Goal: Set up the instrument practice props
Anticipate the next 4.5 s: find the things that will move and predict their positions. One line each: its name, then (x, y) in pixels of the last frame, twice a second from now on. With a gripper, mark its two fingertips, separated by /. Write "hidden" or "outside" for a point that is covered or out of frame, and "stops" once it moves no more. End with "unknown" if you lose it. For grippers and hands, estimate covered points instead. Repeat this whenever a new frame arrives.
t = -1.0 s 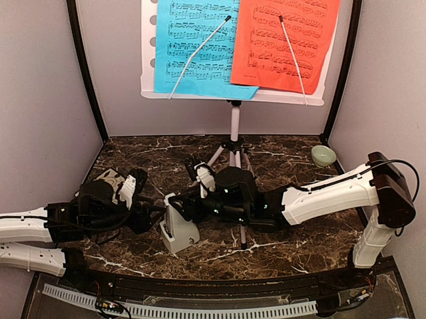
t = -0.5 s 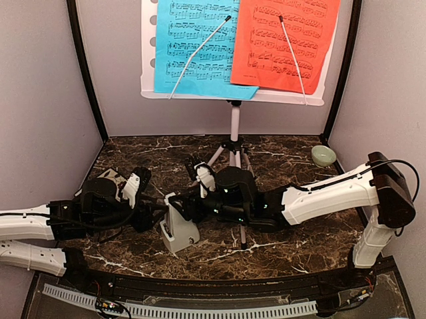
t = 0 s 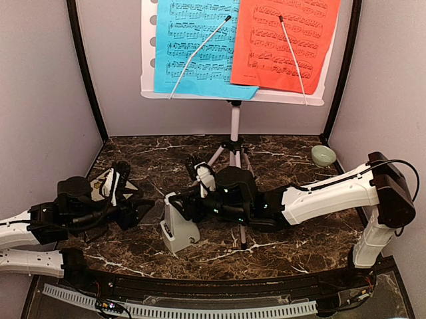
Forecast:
robot's left gripper: (144, 194)/(154, 203) (148, 200)/(164, 214) (141, 193)/(156, 200) (128, 185)/(145, 185) (127, 179)/(141, 177) (125, 189)/(141, 187) (120, 185)/(139, 183) (118, 168)/(138, 165) (122, 165)/(143, 161) (122, 179)/(142, 172)
robot's right gripper: (172, 202)/(185, 194) (172, 202)/(185, 194) (172, 202)/(185, 195) (172, 202)/(185, 195) (173, 202)/(185, 195) (171, 202)/(187, 192) (170, 205)/(194, 187) (196, 181)/(220, 163) (256, 185)/(277, 176) (291, 169)/(311, 172)

